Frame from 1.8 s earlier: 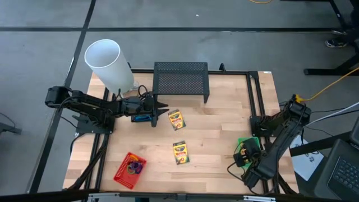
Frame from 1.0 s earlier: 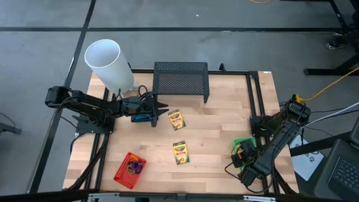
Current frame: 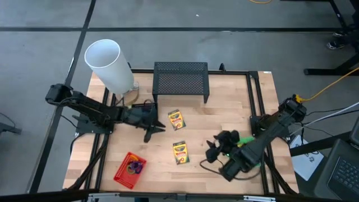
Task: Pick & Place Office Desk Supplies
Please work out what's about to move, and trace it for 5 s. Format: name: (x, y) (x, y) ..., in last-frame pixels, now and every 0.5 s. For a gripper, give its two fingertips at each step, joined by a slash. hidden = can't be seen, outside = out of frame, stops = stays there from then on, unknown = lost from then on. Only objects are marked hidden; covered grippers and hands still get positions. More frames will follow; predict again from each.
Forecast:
robot's left gripper: (165, 132)/(165, 135) (163, 146)/(163, 146) (172, 162)/(172, 162) (173, 161)/(173, 161) (174, 159)/(174, 159) (175, 158)/(175, 158) (176, 156)/(176, 156) (180, 149)/(180, 149) stops
robot's right gripper: (207, 141)/(214, 136) (197, 133)/(202, 129) (192, 135)/(198, 131) (187, 146)/(191, 142) (188, 151)/(192, 148) (187, 156)/(191, 153) (191, 158)/(195, 154) (191, 158)/(195, 155) (191, 156)/(196, 153) (188, 155)/(192, 154) (190, 154)/(190, 153)

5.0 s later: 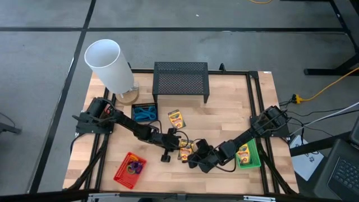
yellow crayon box: (186, 150) (195, 148) (203, 145) (221, 148) (242, 152) (248, 149) (246, 151) (245, 154) stops
robot's left gripper: (180, 149)/(180, 149) (181, 145)/(181, 145) (181, 145)/(181, 145) (181, 146)/(181, 146) (180, 146)/(180, 146) (180, 146)/(180, 146) (180, 146)/(180, 146) (180, 146)/(180, 146) (181, 146)/(181, 146) (181, 140)/(181, 141) (167, 124)/(167, 126)
robot's right gripper: (190, 154)/(190, 153) (195, 153)/(195, 153) (207, 151)/(207, 151) (231, 152)/(231, 152) (249, 157)/(249, 157) (255, 151)/(255, 151) (252, 156)/(252, 156) (250, 161)/(251, 161) (247, 160)/(254, 157) (227, 144)/(232, 141) (211, 132)/(215, 128)

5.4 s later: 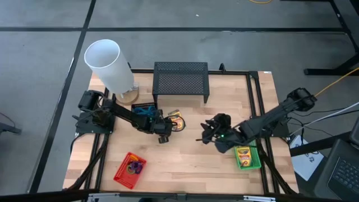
yellow crayon box: (177, 120) (177, 120) (177, 120) (177, 120) (177, 120) (177, 120) (177, 120) (177, 120) (177, 121) (184, 125) (187, 128)
robot's left gripper: (168, 124)/(168, 125) (174, 125)/(174, 126) (169, 118)/(169, 118) (168, 116)/(168, 117) (168, 116)/(168, 116) (169, 116)/(169, 116) (169, 116)/(169, 116) (169, 116)/(169, 116) (169, 116)/(169, 116) (169, 117)/(169, 118) (171, 119)/(171, 119)
robot's right gripper: (201, 124)/(206, 121) (198, 127)/(202, 125) (196, 127)/(200, 125) (193, 127)/(196, 125) (188, 126)/(191, 124) (184, 124)/(187, 122) (182, 125)/(185, 123) (183, 125)/(184, 124) (183, 125)/(183, 125) (192, 130)/(192, 130) (197, 129)/(198, 129)

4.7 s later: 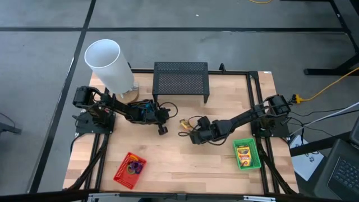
yellow crayon box: (187, 126) (186, 128) (186, 129) (187, 129) (187, 128) (187, 129) (189, 130) (198, 132) (215, 135) (228, 140) (234, 145)
robot's left gripper: (169, 117)/(169, 118) (171, 119)/(171, 120) (176, 127)/(176, 127) (181, 128)/(181, 129) stops
robot's right gripper: (199, 130)/(199, 130) (194, 129)/(197, 127) (190, 126)/(194, 123) (191, 128)/(195, 126) (189, 130)/(193, 128) (191, 129)/(191, 129) (193, 129)/(193, 129) (202, 128)/(202, 128) (221, 133)/(221, 133) (237, 139)/(237, 139) (250, 145)/(250, 145)

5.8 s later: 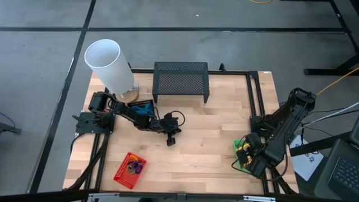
robot's left gripper: (181, 129)/(181, 129) (181, 129)/(181, 130) (184, 130)/(184, 131) (174, 126)/(174, 127) (145, 130)/(144, 131) (138, 126)/(138, 128) (135, 136)/(134, 138) (135, 143)/(134, 145) (139, 149)/(137, 150) (153, 127)/(153, 129) (134, 119)/(133, 124)
robot's right gripper: (252, 151)/(252, 151) (249, 152)/(250, 152) (244, 152)/(251, 150) (229, 142)/(233, 137) (224, 153)/(226, 147) (223, 152)/(225, 145) (219, 135)/(222, 128) (213, 126)/(217, 120) (208, 126)/(212, 121) (205, 128)/(209, 123) (205, 130)/(209, 125)

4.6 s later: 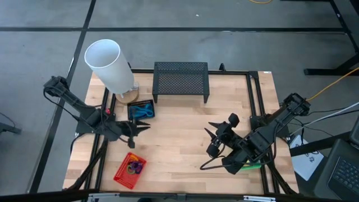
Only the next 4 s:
black basket with blue items: (141, 110) (141, 110) (141, 110) (141, 110) (141, 110) (141, 110) (153, 123) (159, 125) (165, 126)
robot's left gripper: (151, 124)/(151, 126) (131, 118)/(130, 124) (131, 119)/(128, 125) (137, 117)/(134, 124) (138, 114)/(137, 121) (136, 116)/(134, 122) (145, 129)/(145, 130) (165, 126)/(164, 128) (153, 112)/(154, 117)
robot's right gripper: (205, 128)/(209, 123) (205, 130)/(209, 125) (204, 132)/(208, 127) (204, 132)/(208, 127) (204, 132)/(208, 127) (202, 135)/(206, 130) stops

